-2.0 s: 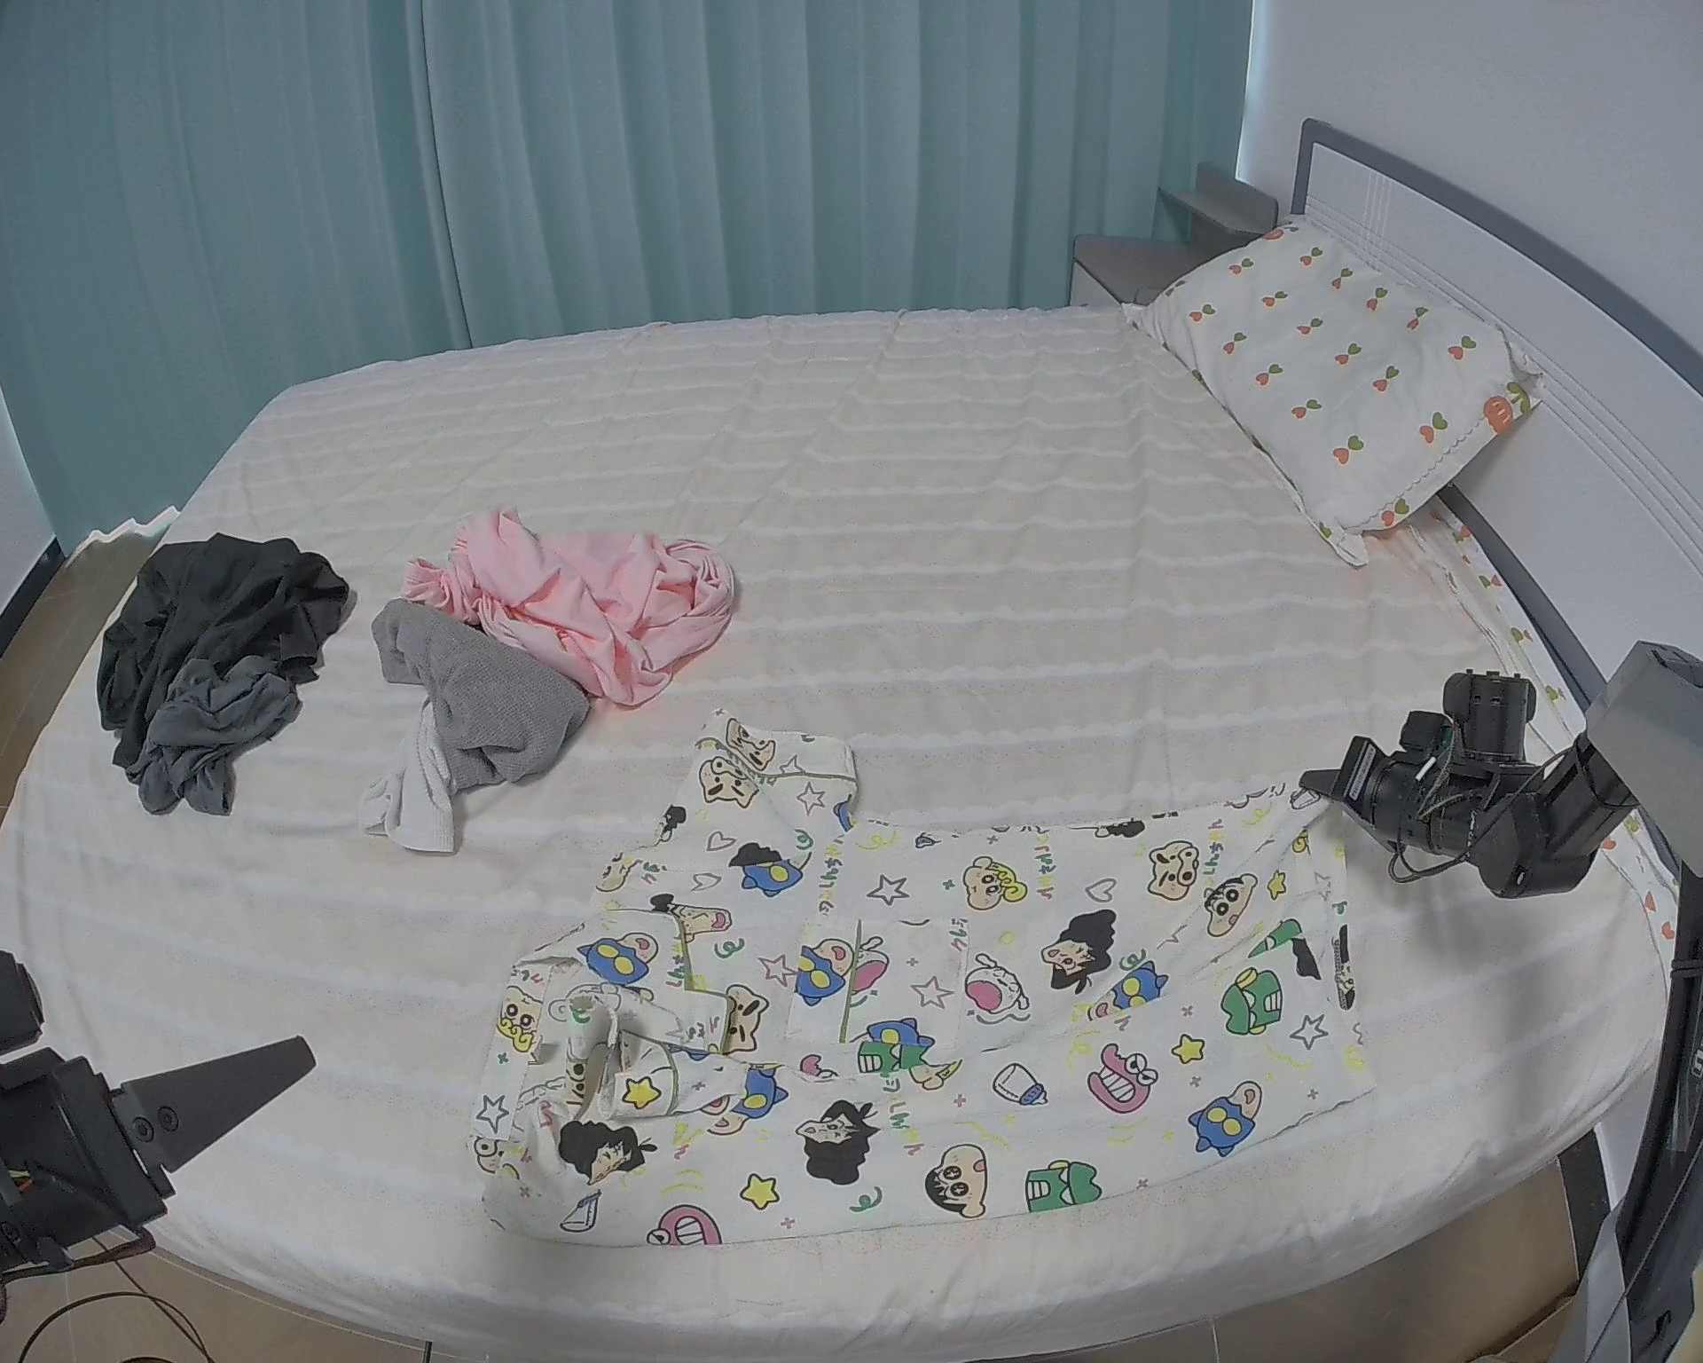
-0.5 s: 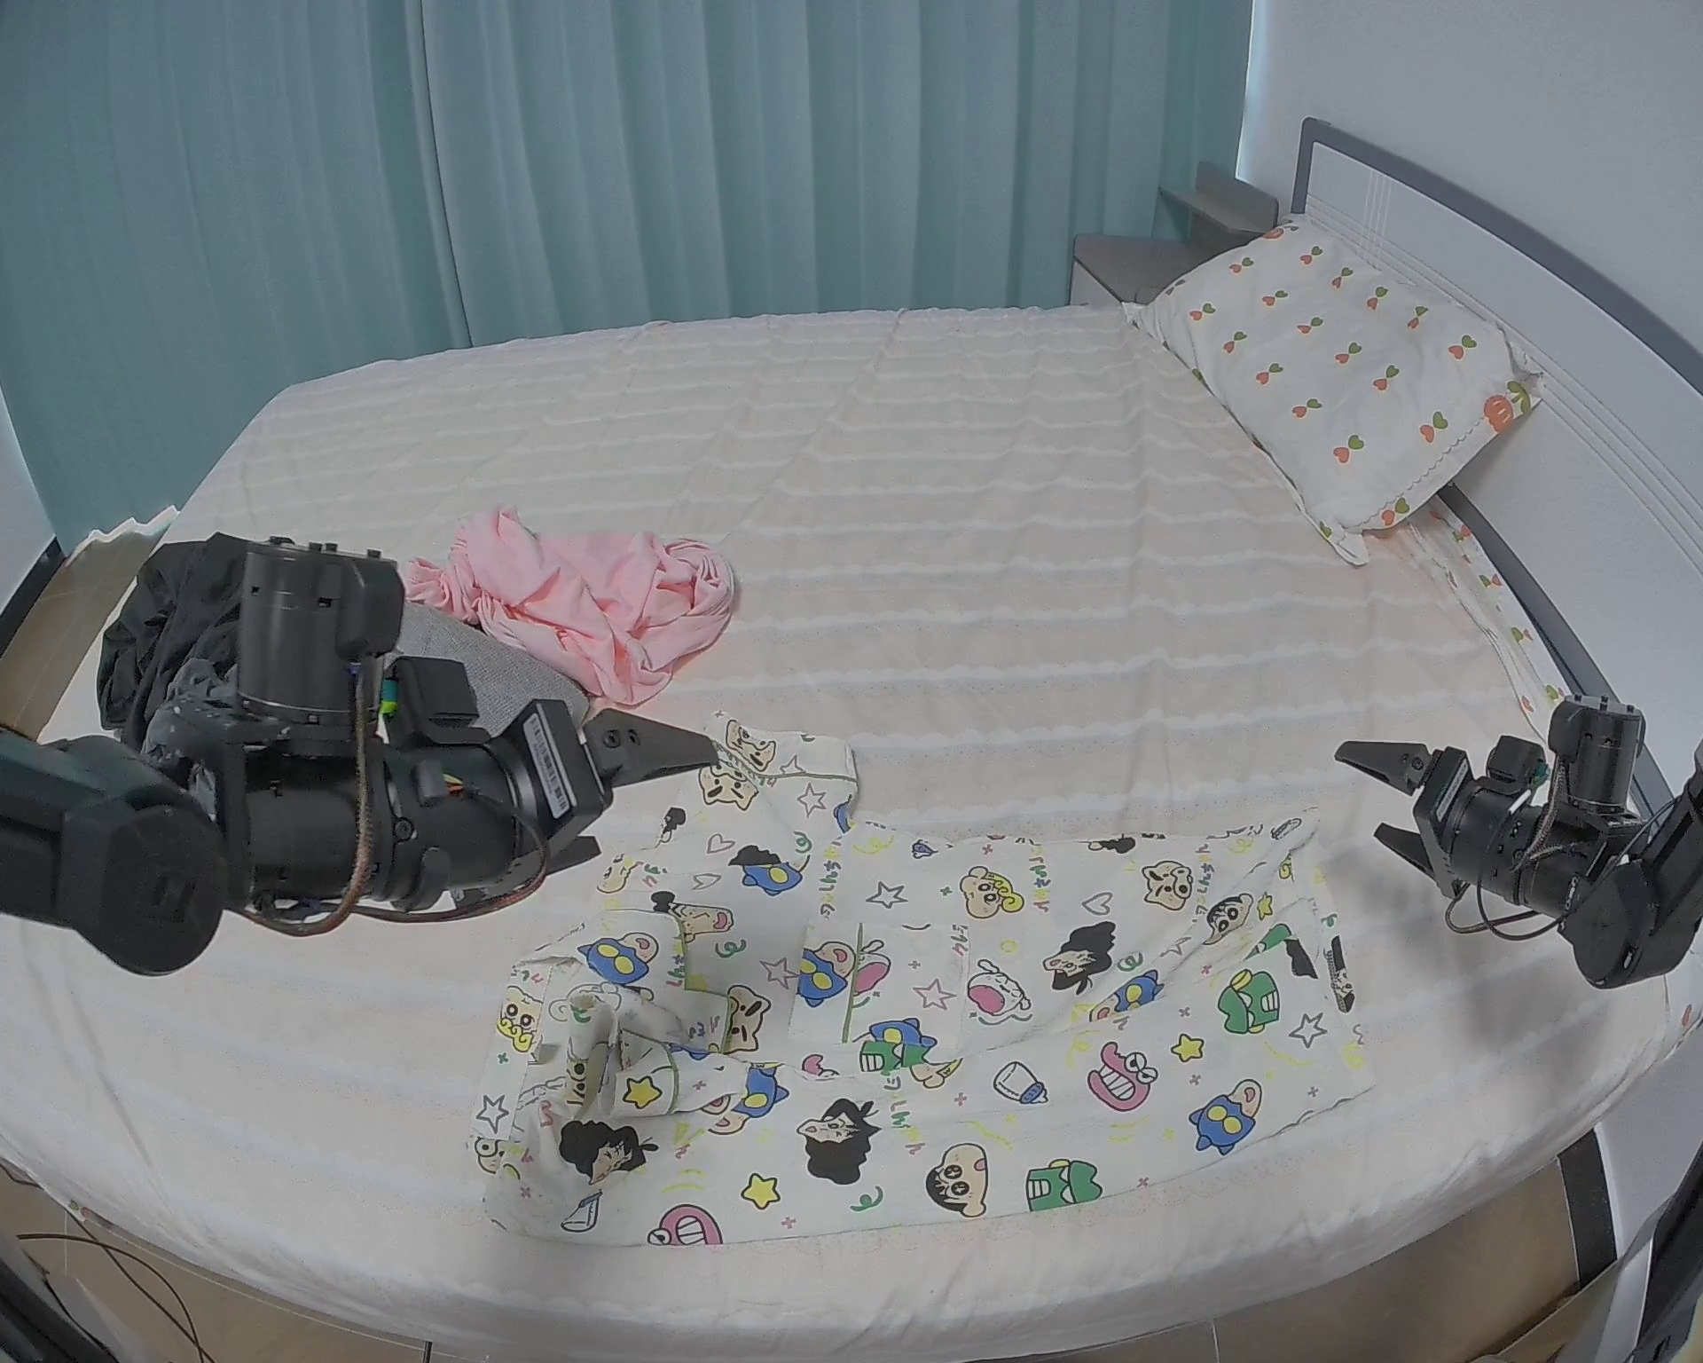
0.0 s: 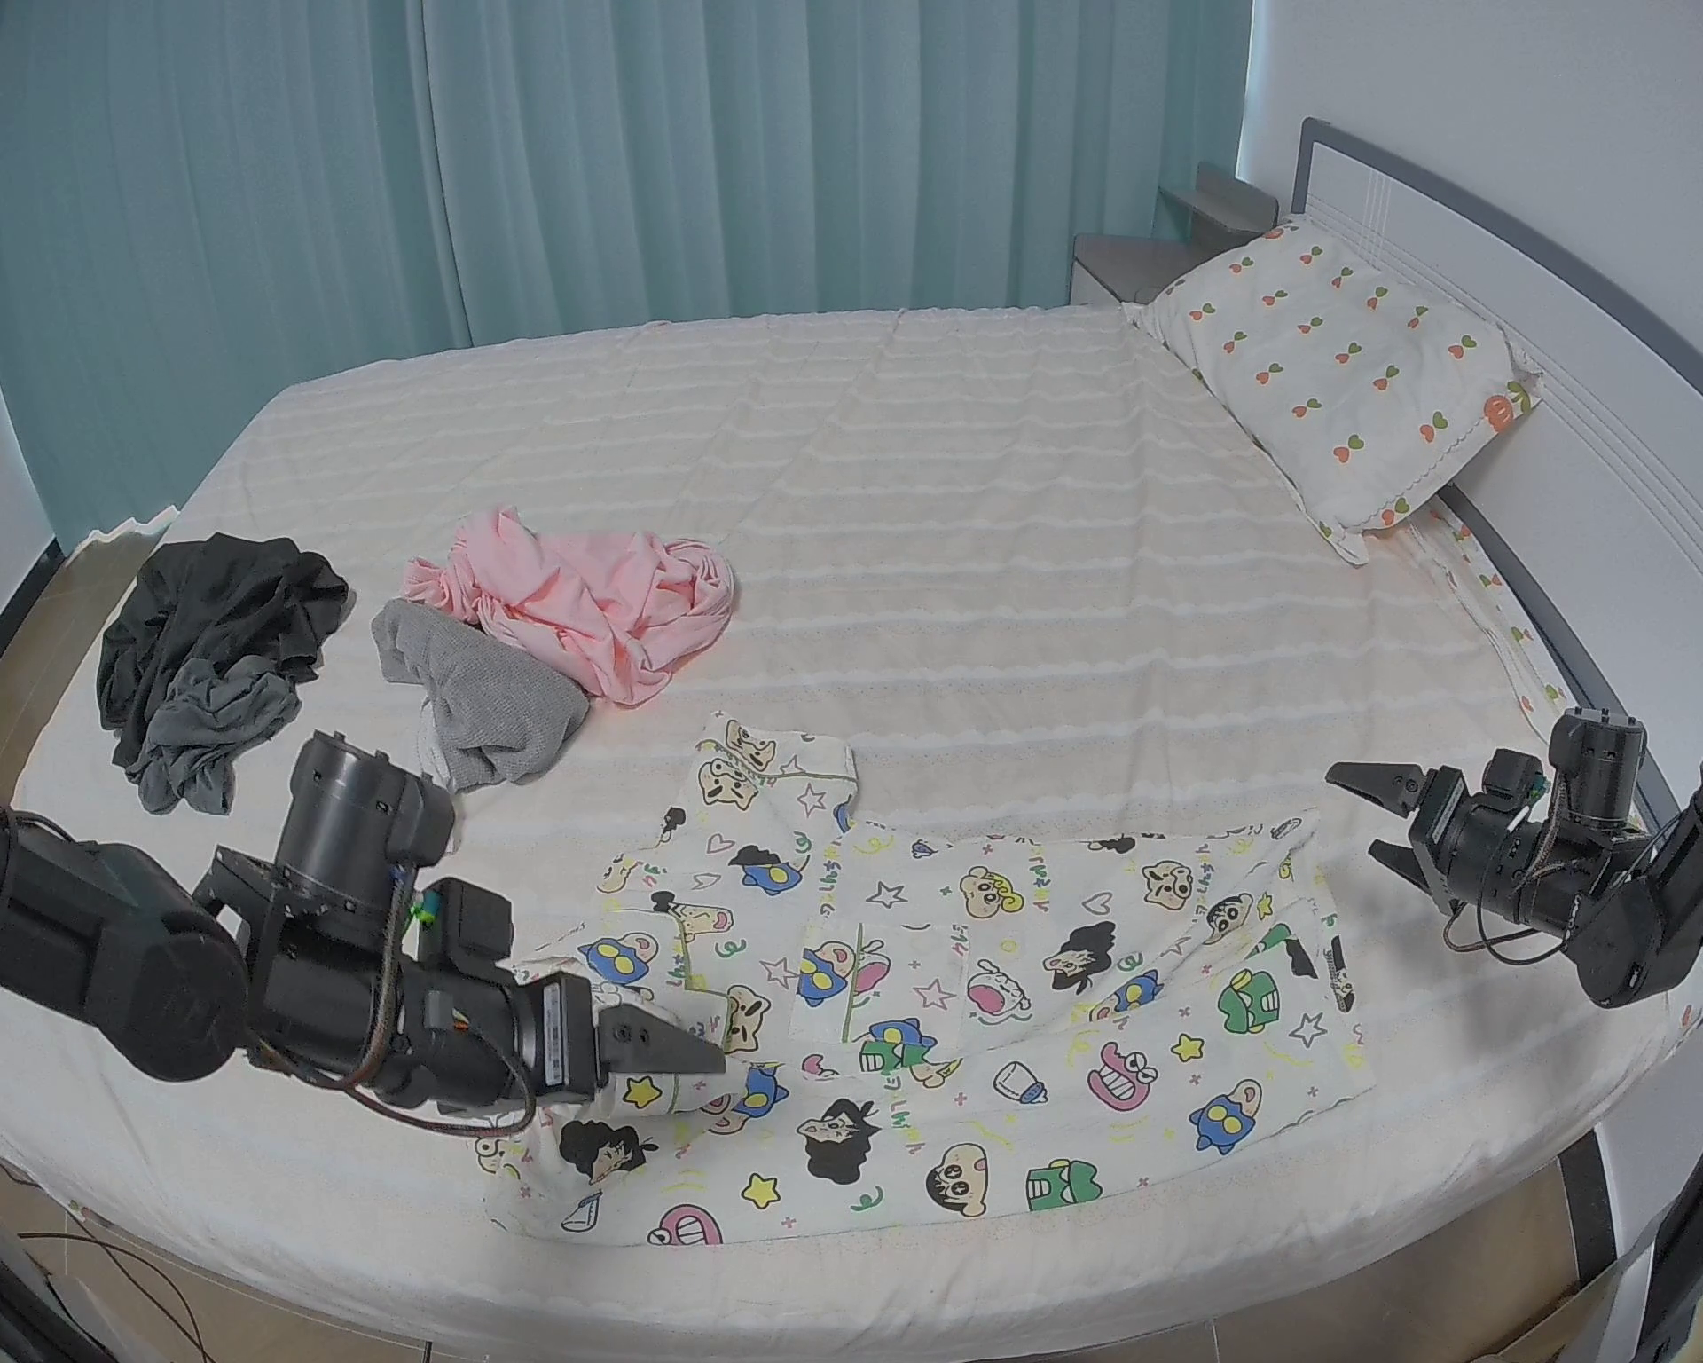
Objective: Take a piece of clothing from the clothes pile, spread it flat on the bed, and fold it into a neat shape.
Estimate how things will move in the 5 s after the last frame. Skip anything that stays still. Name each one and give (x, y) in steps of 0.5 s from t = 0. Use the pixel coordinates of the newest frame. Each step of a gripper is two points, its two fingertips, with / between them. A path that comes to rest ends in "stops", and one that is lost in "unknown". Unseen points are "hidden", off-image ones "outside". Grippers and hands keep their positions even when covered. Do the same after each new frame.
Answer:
robot's left gripper: (590, 1105)/(719, 1075) (596, 1171)/(712, 1070) (573, 1151)/(677, 1055) (584, 1121)/(680, 1025) (604, 1108)/(684, 1031) (640, 1047)/(645, 1042) (658, 1083)/(664, 1079) (643, 1135)/(650, 1131) (600, 1213)/(734, 1150) (541, 1107)/(662, 1019) (543, 1113)/(651, 1028)

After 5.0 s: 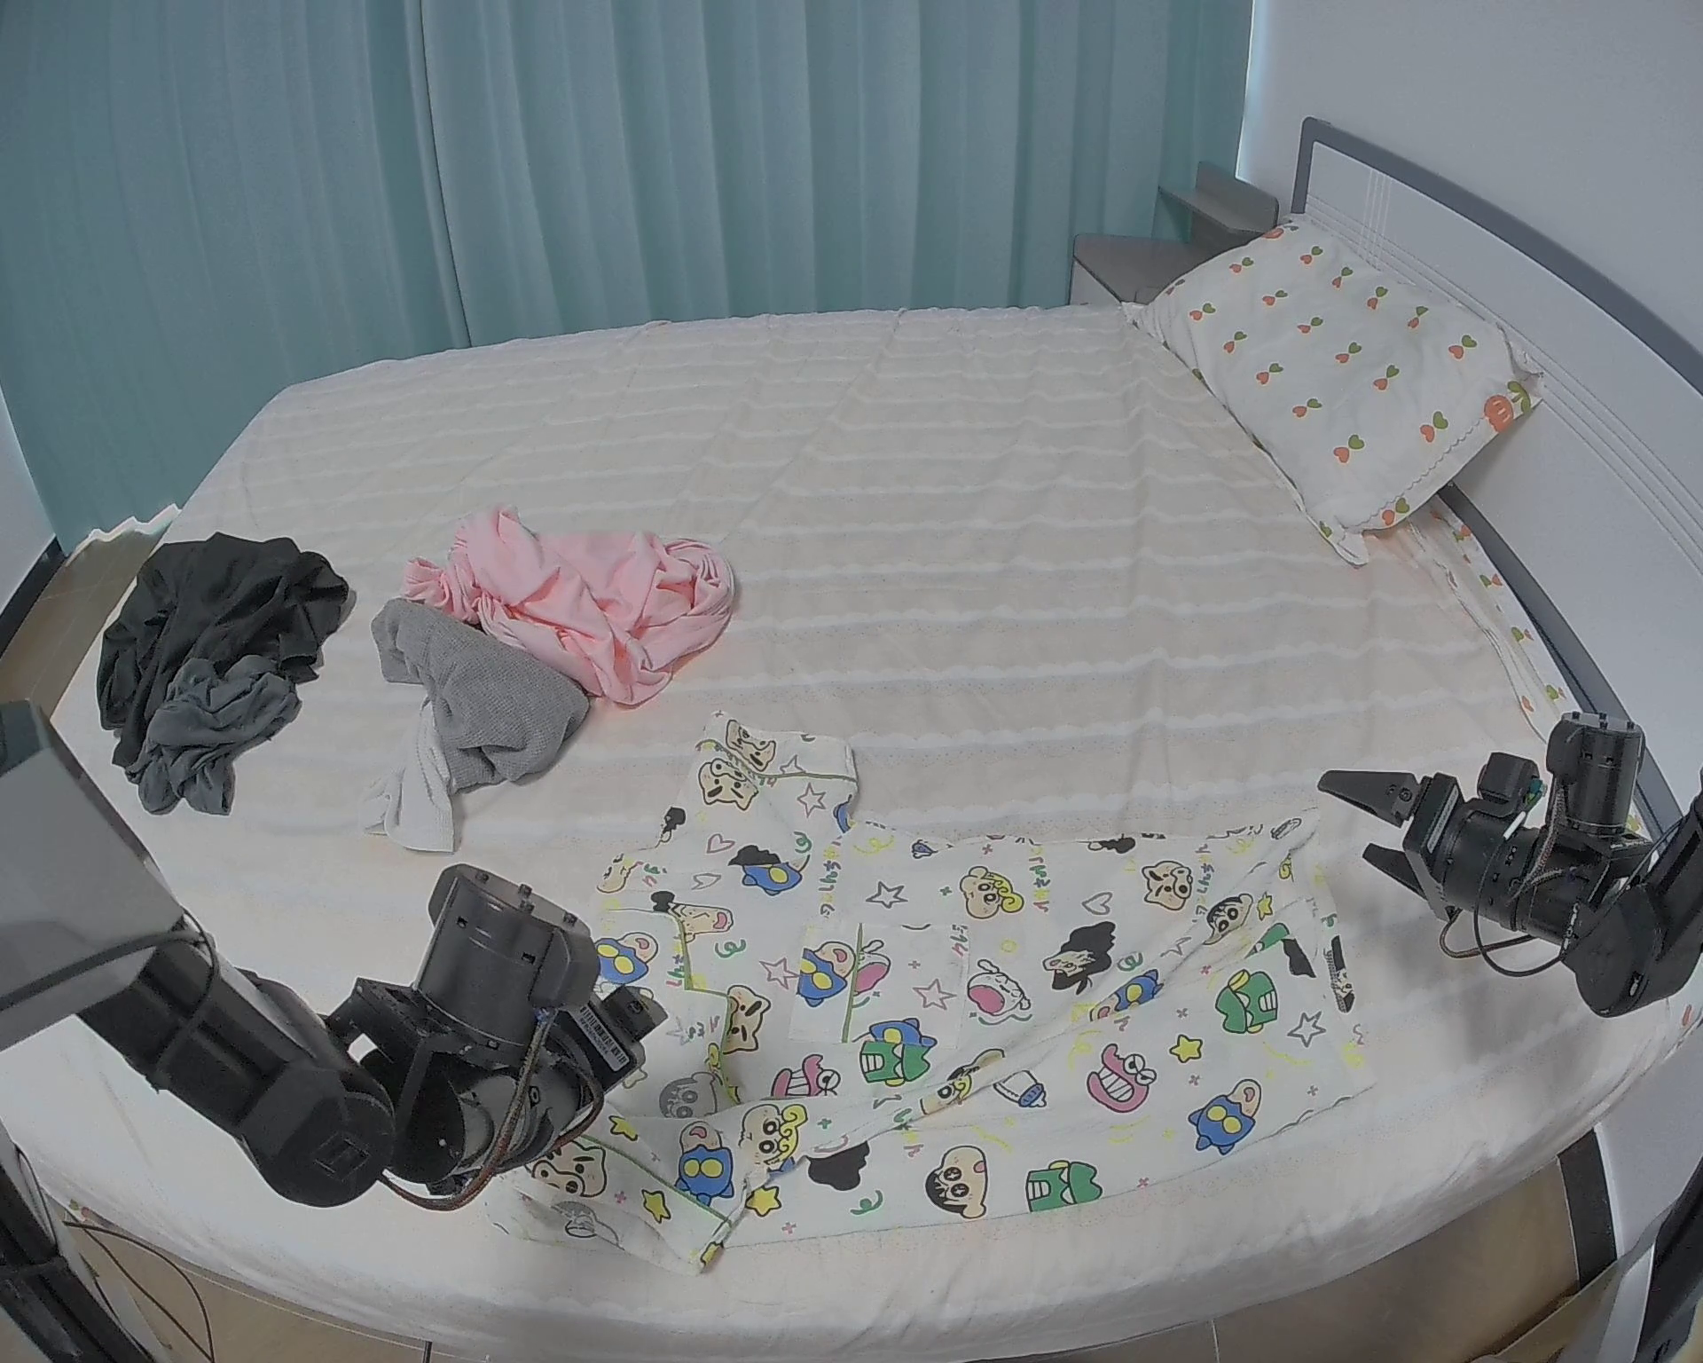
robot's left gripper: (543, 1113)/(651, 1028) (532, 1191)/(648, 1120) (549, 1225)/(665, 1151) (440, 1088)/(514, 969) (375, 1020)/(415, 882) (369, 1050)/(402, 917) stops
robot's right gripper: (1328, 781)/(1370, 850) (1330, 779)/(1372, 849) (1304, 826)/(1339, 892) (1053, 1048)/(1119, 1068) (804, 1133)/(918, 1139) (696, 1157)/(823, 1171) (637, 1167)/(767, 1180) (710, 1166)/(715, 1167) (747, 1142)/(752, 1142) (753, 1132)/(758, 1132) (703, 1121)/(810, 1118)

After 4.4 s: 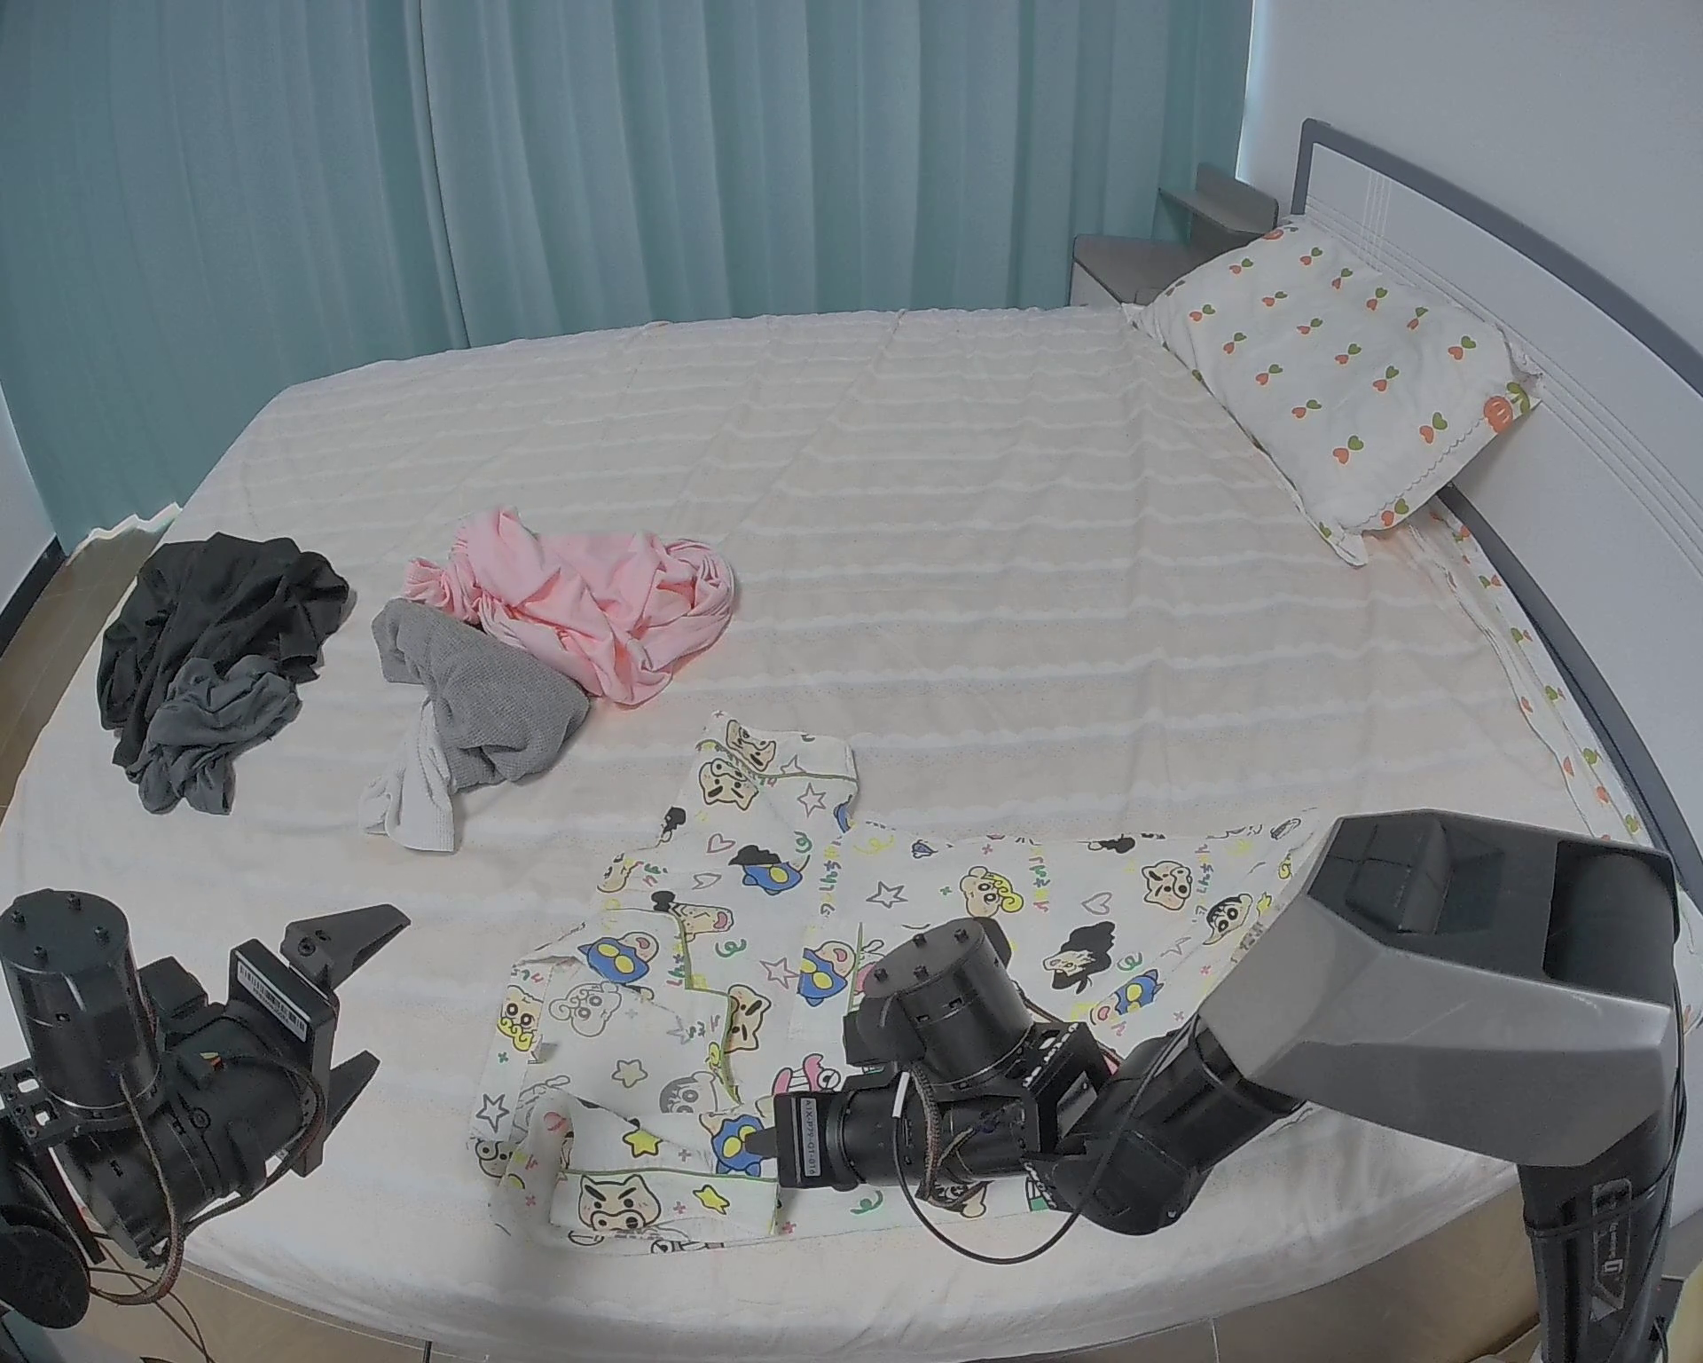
robot's left gripper: (371, 1057)/(399, 922) (372, 1058)/(400, 922) (376, 1067)/(405, 933) (376, 1071)/(405, 938) (376, 1072)/(405, 939) (372, 1062)/(399, 927) (394, 1063)/(408, 926) (391, 1069)/(403, 934) (392, 1080)/(405, 948) stops
robot's right gripper: (751, 1136)/(756, 1136) (722, 1123)/(790, 1121) (733, 1129)/(852, 1128) (705, 1170)/(827, 1169) (703, 1084)/(818, 1093) (719, 1001)/(831, 1018) (979, 922)/(1076, 957) (1239, 1051)/(1319, 1052) (1333, 1088)/(1407, 1083) (1303, 1065)/(1374, 1064) (1306, 1079)/(1326, 1079)

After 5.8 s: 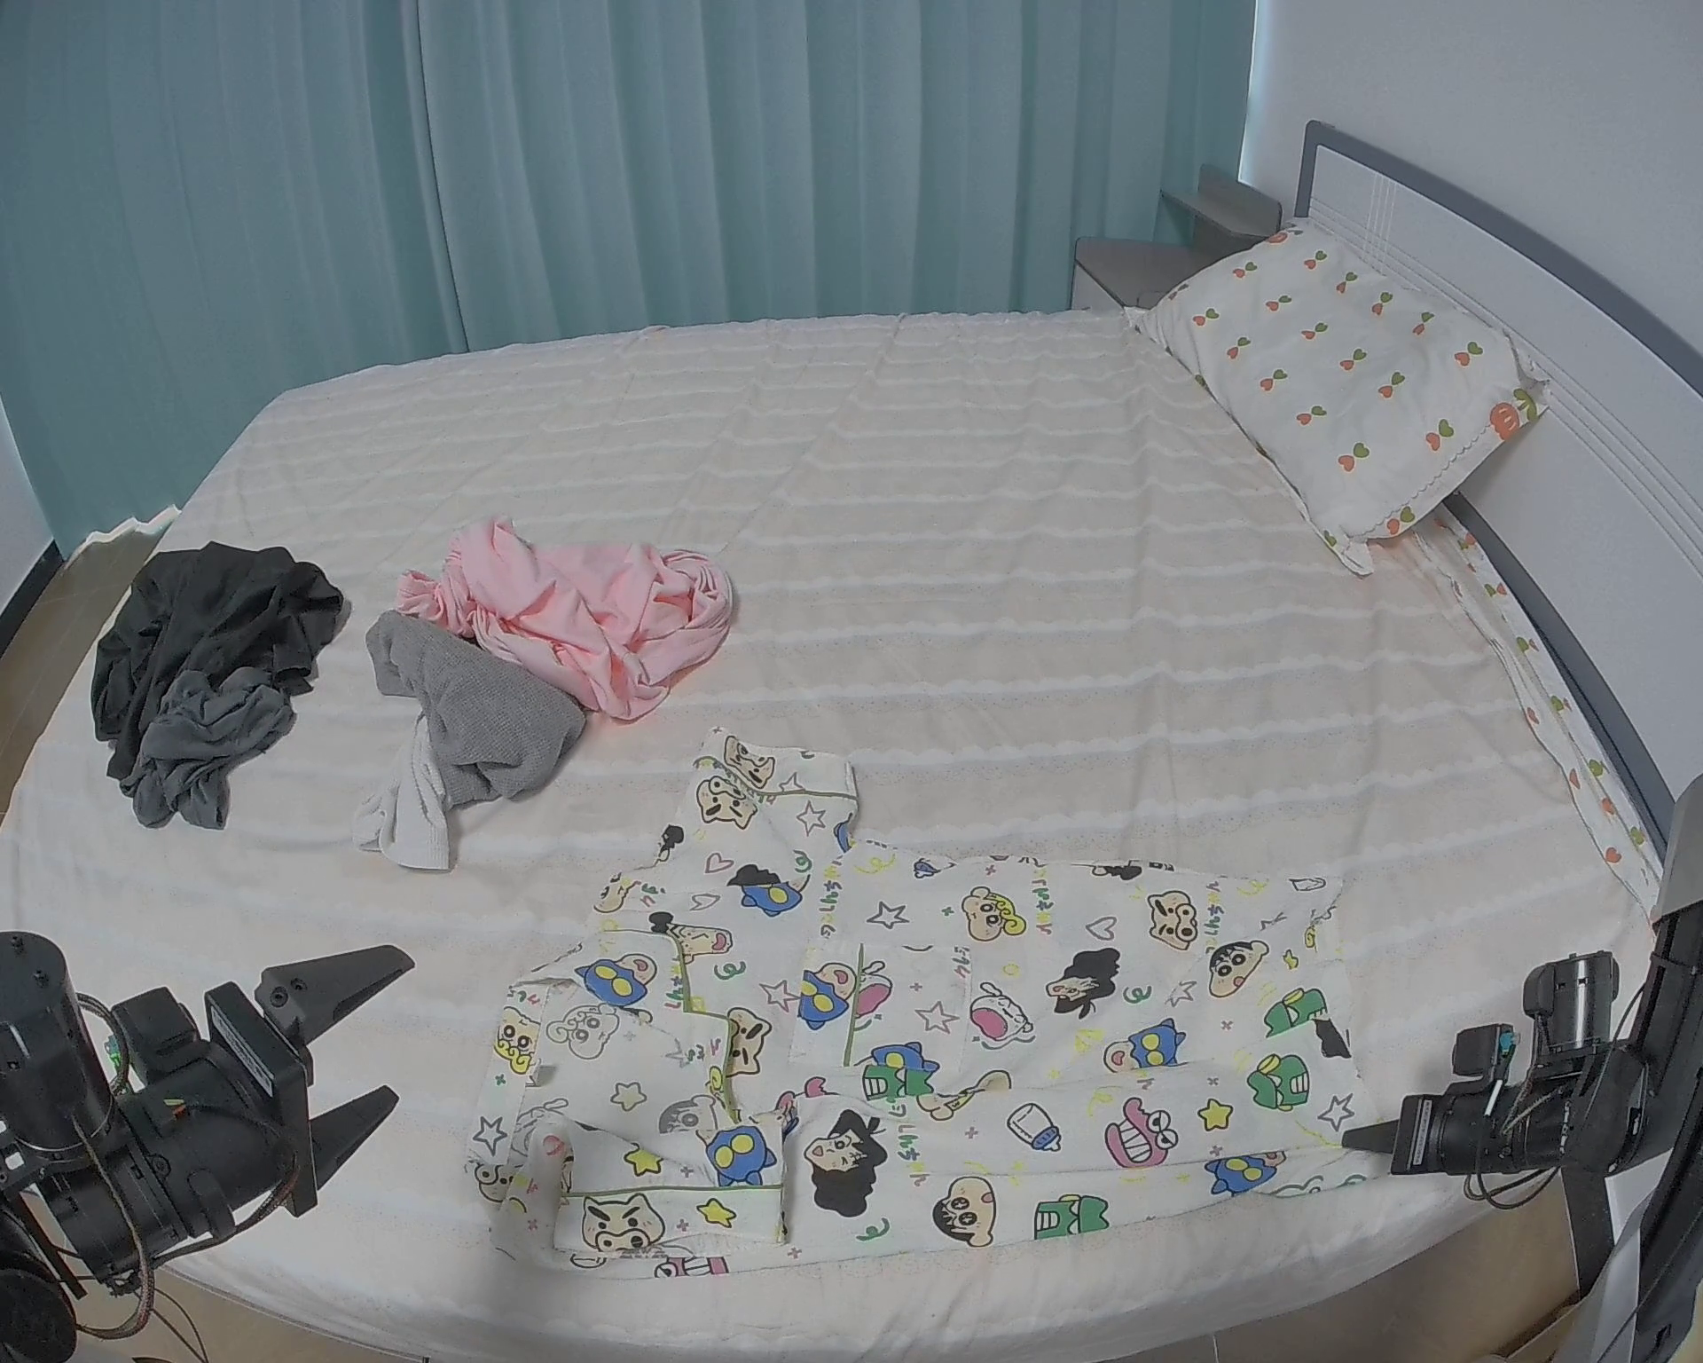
white cartoon-print pajama shirt: (902, 1052) (905, 1054) (905, 1054) (903, 1110) (902, 1155) (902, 1155) (901, 1155) (896, 1152) stops
robot's left gripper: (390, 1093)/(403, 963) (390, 1083)/(401, 952) (421, 1043)/(451, 919) (493, 993)/(558, 880) (551, 964)/(654, 918) (608, 919)/(706, 898) (660, 922)/(754, 906) (704, 935)/(714, 933) (649, 863)/(652, 862) stops
robot's right gripper: (1350, 1143)/(1353, 1143) (1333, 1137)/(1395, 1142) (1378, 1017)/(1444, 1026) (1384, 977)/(1447, 992) (1374, 987)/(1436, 1000) (1369, 996)/(1430, 1008) (1370, 992)/(1431, 1004) (1366, 972)/(1427, 985) (1316, 951)/(1378, 965) (1239, 960)/(1302, 973) (1223, 957)/(1278, 974)

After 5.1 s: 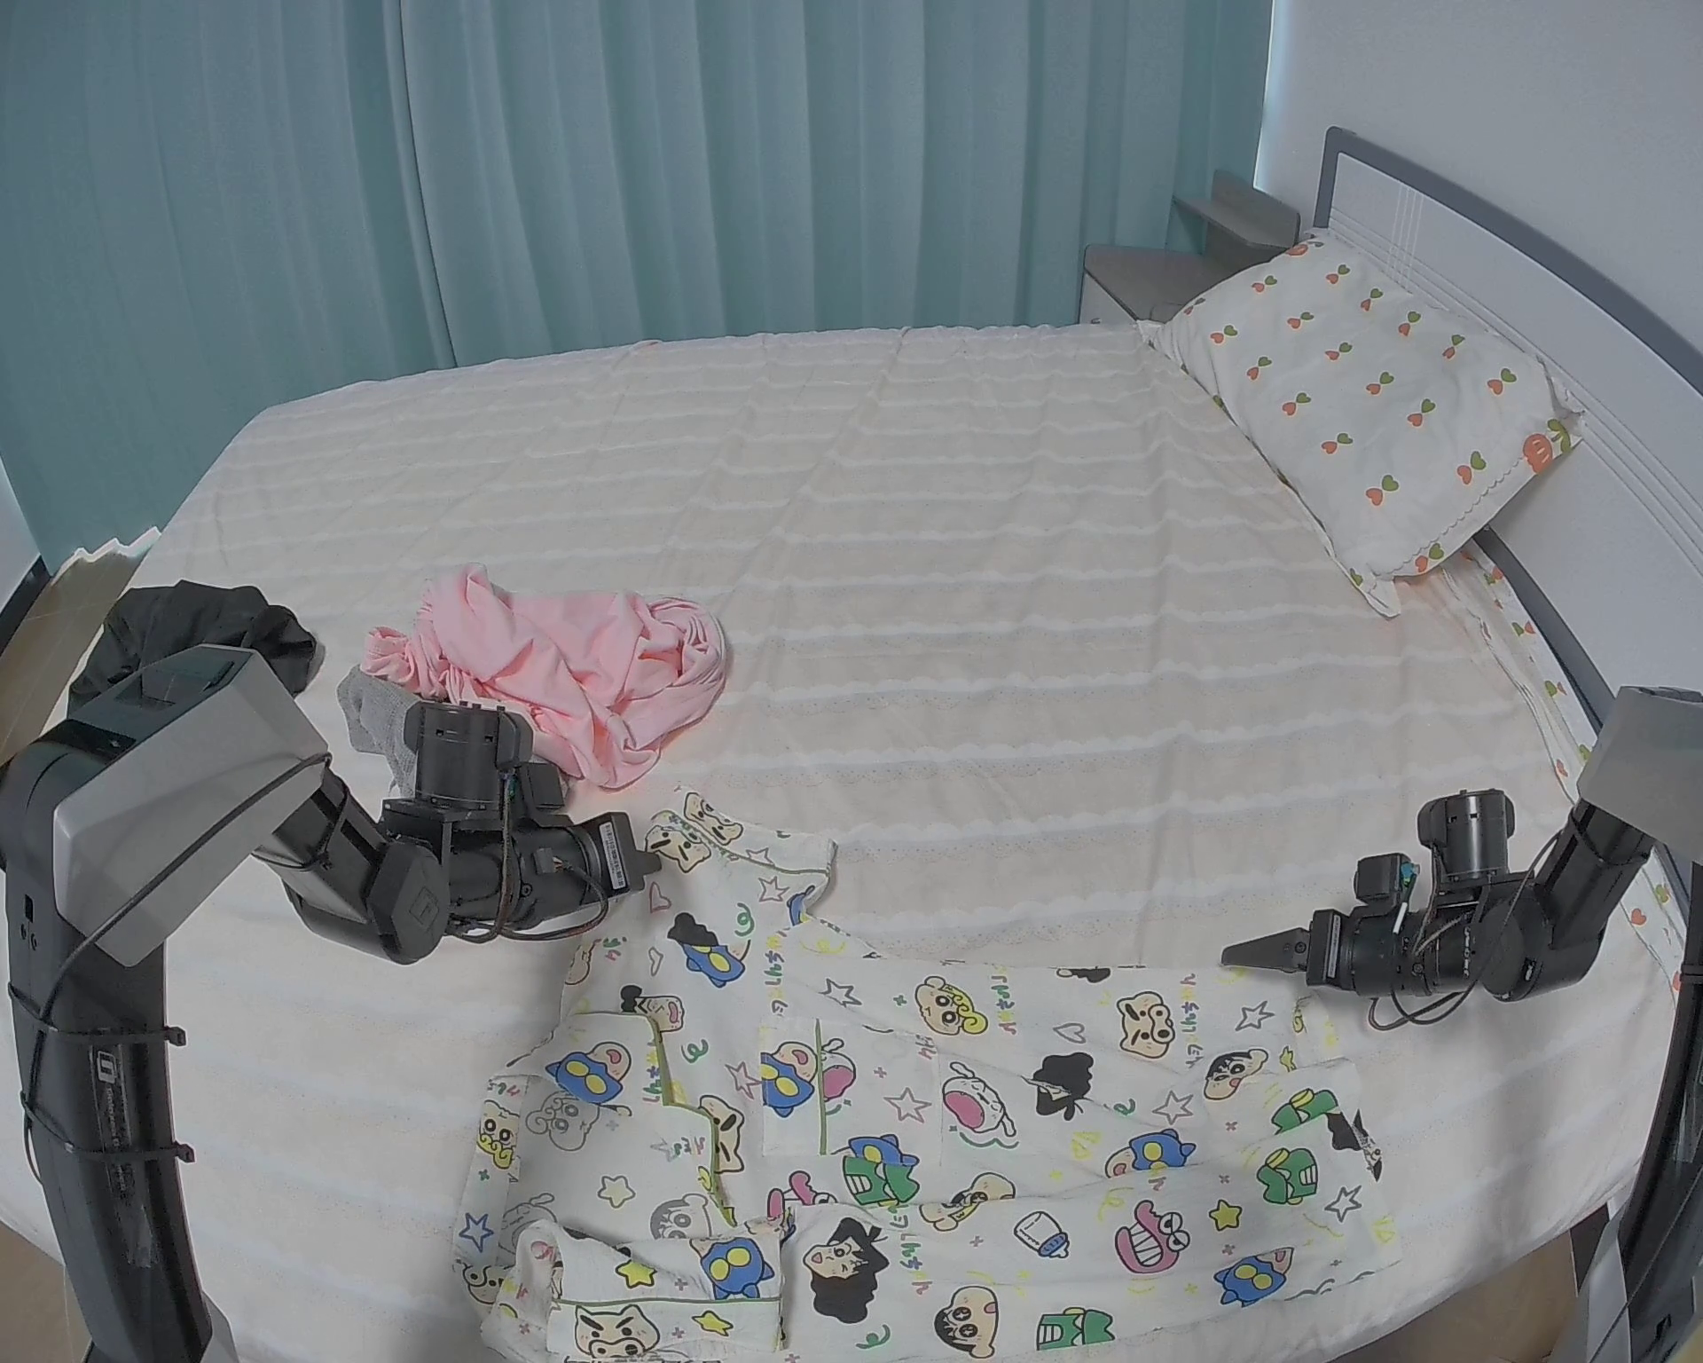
white cartoon-print pajama shirt: (889, 1147) (885, 1128) (885, 1118) (886, 1114) (888, 1109) (893, 1128) (901, 1162) (902, 1186) (907, 1201) stops
robot's left gripper: (651, 865)/(655, 864) (636, 832)/(639, 831) (620, 837)/(624, 835) (602, 822)/(606, 820) (600, 840)/(604, 839) (595, 889)/(599, 888) (572, 992)/(576, 991) (593, 1117)/(597, 1117) (583, 1176)/(587, 1176) (548, 1188)/(621, 1187) (475, 1102)/(567, 1055)
robot's right gripper: (1231, 951)/(1269, 963) (1254, 924)/(1257, 925) (1269, 838)/(1272, 839) (1274, 851)/(1276, 853) (1284, 862)/(1286, 863) (1296, 907)/(1298, 907) (1299, 984)/(1301, 983) (1297, 1049)/(1299, 1048) (1304, 1087)/(1306, 1086) (1287, 1102)/(1329, 1084) (1349, 1060)/(1402, 1040)

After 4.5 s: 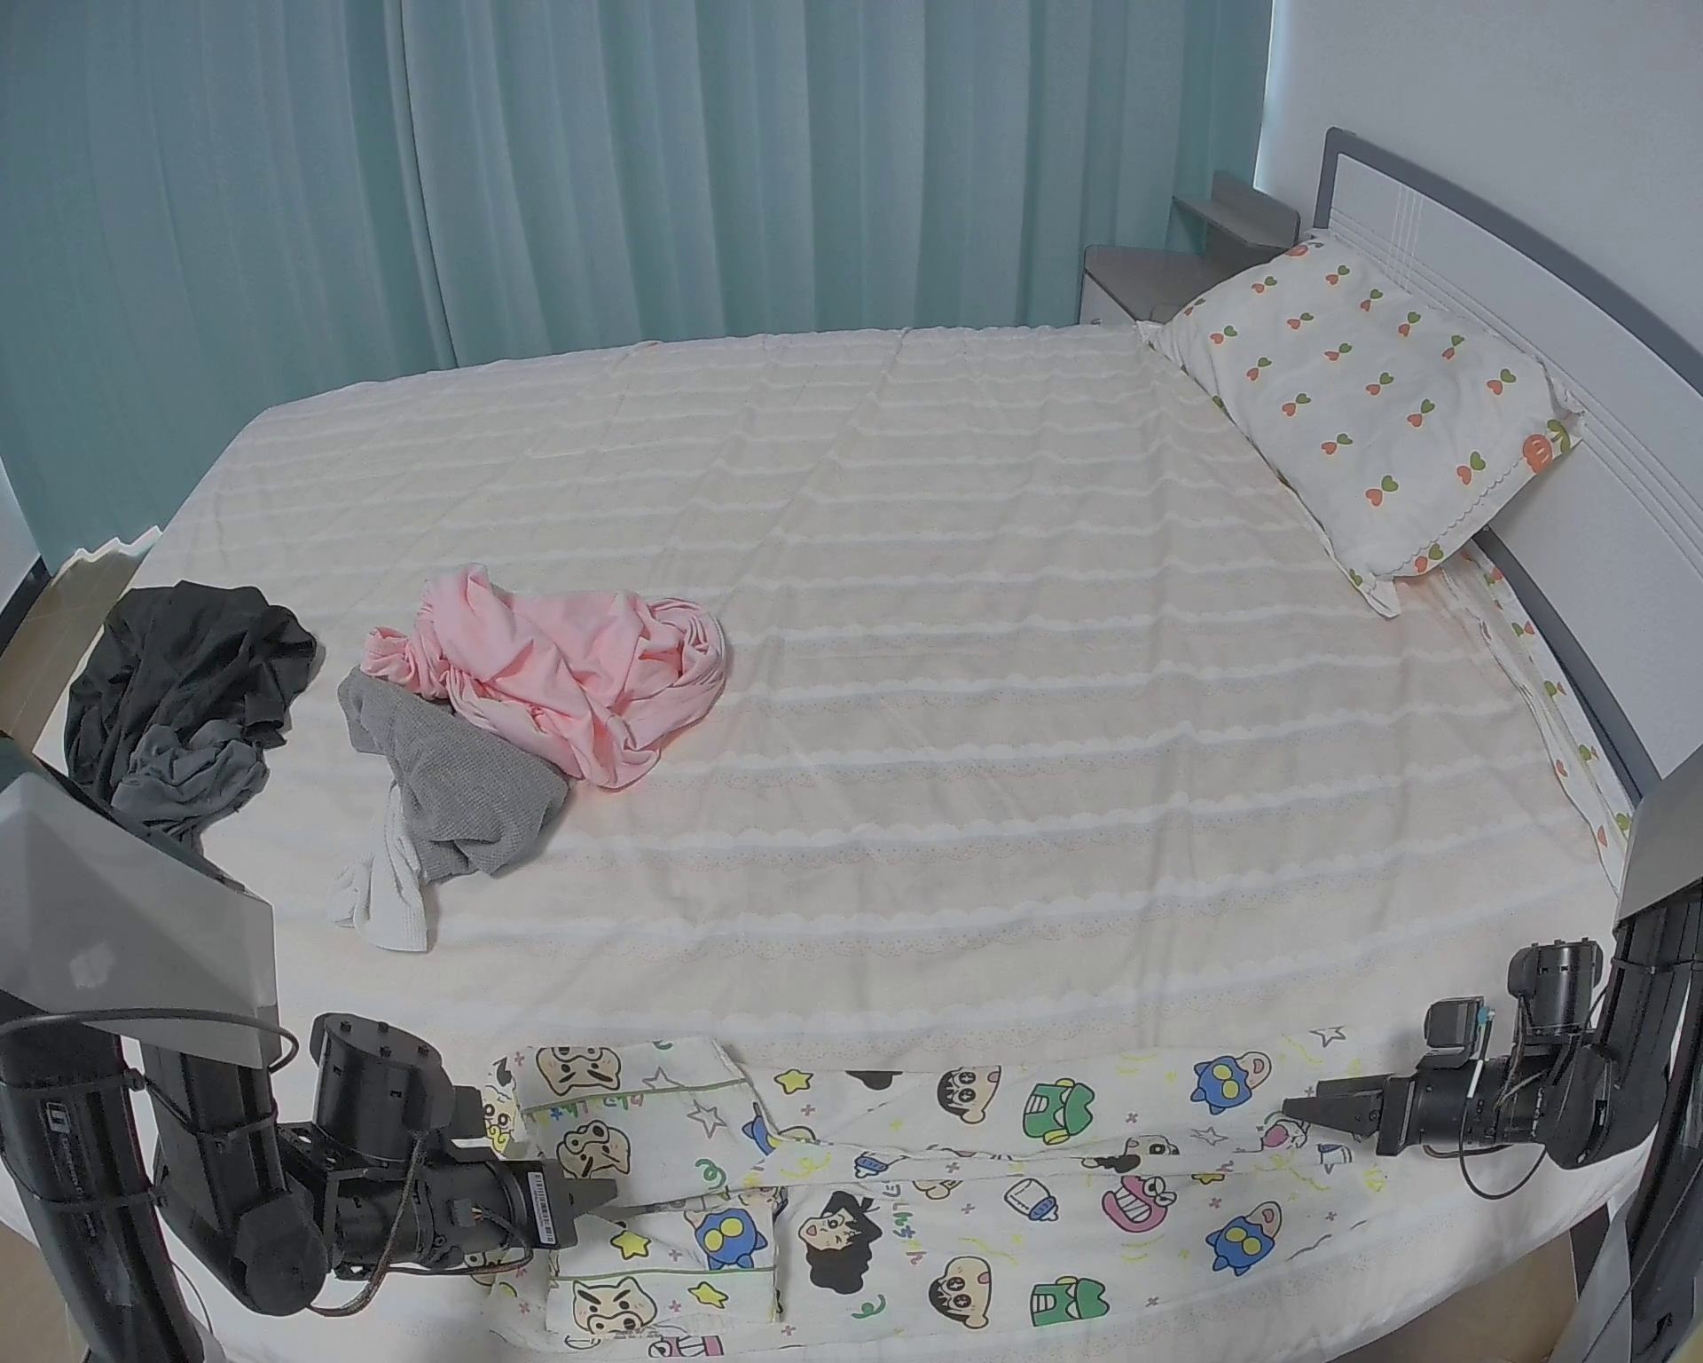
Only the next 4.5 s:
robot's left gripper: (548, 1188)/(621, 1187) (475, 1102)/(567, 1055) (398, 1003)/(442, 903) (384, 995)/(414, 883) (388, 1002)/(419, 890) (485, 1080)/(540, 985) (520, 1083)/(608, 1017) (523, 1044)/(620, 1020) (492, 1068)/(586, 1049) (520, 1036)/(613, 1023)
robot's right gripper: (1287, 1102)/(1329, 1084) (1349, 1060)/(1402, 1040) (1223, 1050)/(1277, 1034) (980, 1119)/(1053, 1100) (960, 1191)/(1036, 1165) (1030, 1131)/(1106, 1119) (1157, 1084)/(1223, 1091) stops

